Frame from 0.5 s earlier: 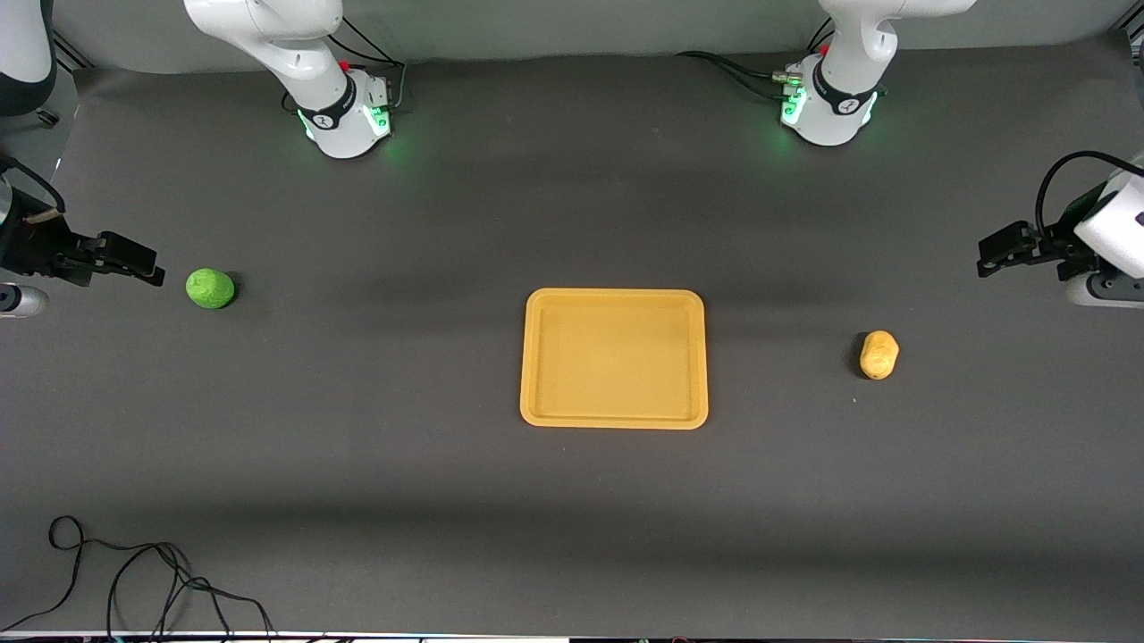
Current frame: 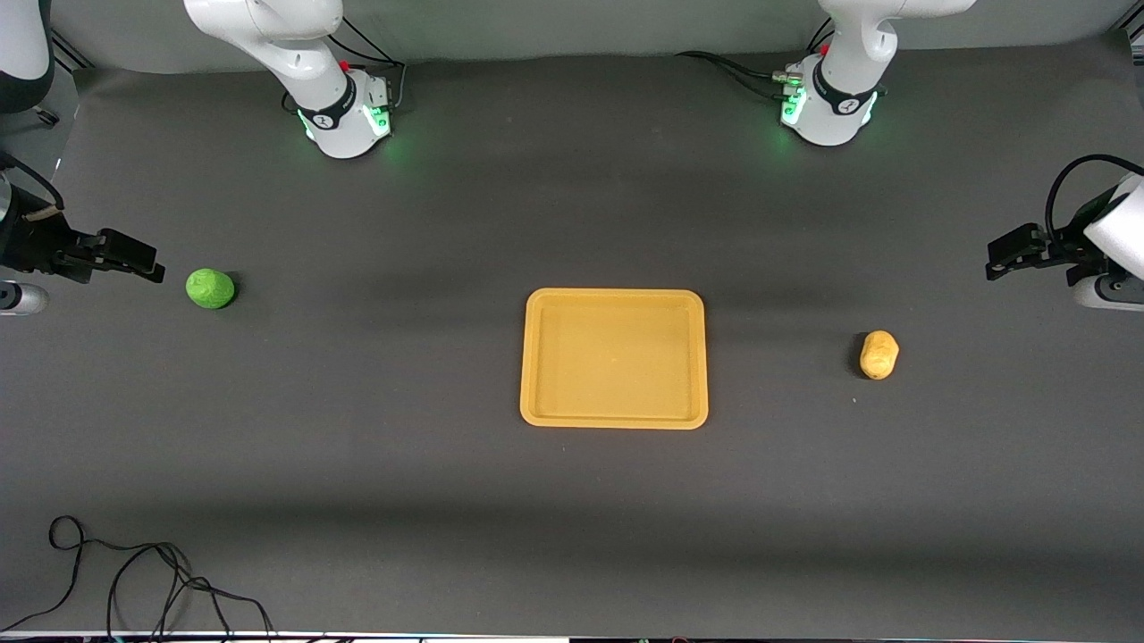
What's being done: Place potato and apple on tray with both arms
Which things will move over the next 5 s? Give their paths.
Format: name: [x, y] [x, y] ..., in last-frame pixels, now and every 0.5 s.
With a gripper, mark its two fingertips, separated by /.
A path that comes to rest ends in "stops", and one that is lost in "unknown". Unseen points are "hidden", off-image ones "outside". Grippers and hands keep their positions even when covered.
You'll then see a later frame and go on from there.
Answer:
yellow potato: [878, 354] [878, 354] [878, 354] [878, 354] [878, 354] hidden hidden hidden hidden [677, 361] [677, 361]
robot's left gripper: [992, 273]/[1066, 278] [983, 277]/[1056, 278] [904, 331]/[963, 334] [866, 337]/[916, 340] [851, 355]/[893, 358] [850, 351]/[879, 353] [732, 363]/[761, 358] [662, 356]/[689, 352] [657, 360]/[695, 355] [667, 362]/[717, 354] [814, 306]/[881, 302]
robot's right gripper: [93, 276]/[159, 276] [97, 277]/[163, 276] [98, 277]/[164, 276] [98, 277]/[164, 277] [87, 274]/[152, 274] [5, 239]/[63, 236] [48, 216]/[99, 213] [116, 250]/[162, 248] [149, 275]/[192, 276] [177, 285]/[218, 285] [193, 293]/[224, 292]

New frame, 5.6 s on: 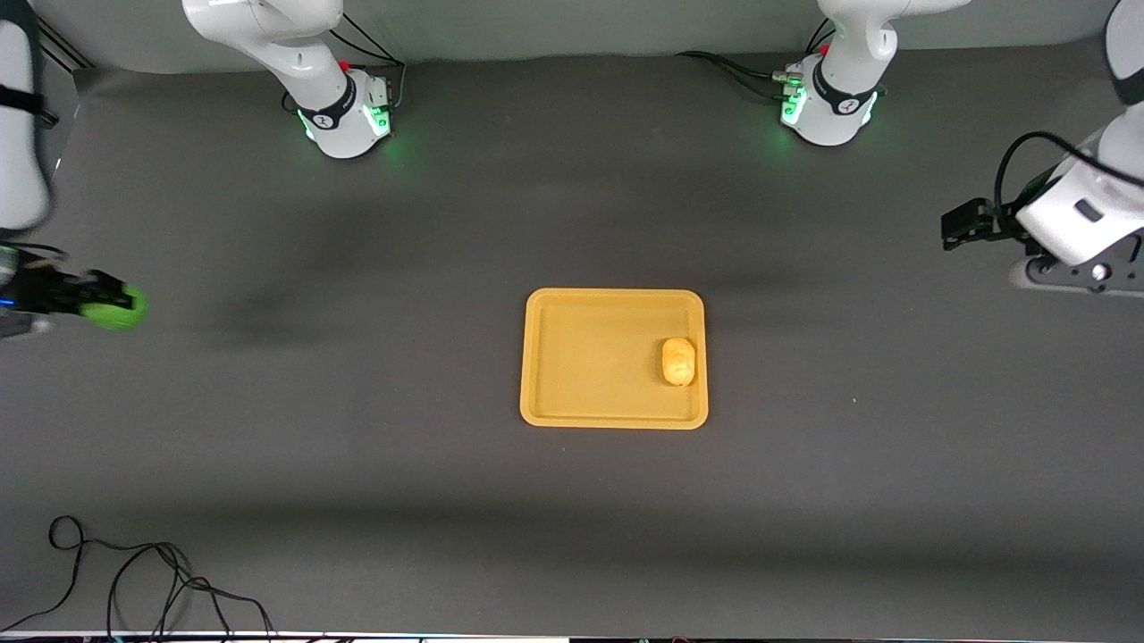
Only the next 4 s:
green apple: [114, 305] [270, 309] [426, 313] [576, 317] [587, 332] [598, 347] [608, 361] stops
robot's left gripper: [948, 243]/[1023, 248] [971, 251]/[1047, 254] [968, 271]/[1042, 275] [972, 273]/[1046, 277] [971, 272]/[1045, 276] stops
robot's right gripper: [98, 311]/[133, 304] [86, 323]/[132, 312] [321, 342]/[366, 339] [561, 308]/[600, 314] [594, 338]/[628, 345] [592, 358]/[624, 364] [585, 358]/[632, 367] [557, 297]/[616, 309] [419, 275]/[484, 285]

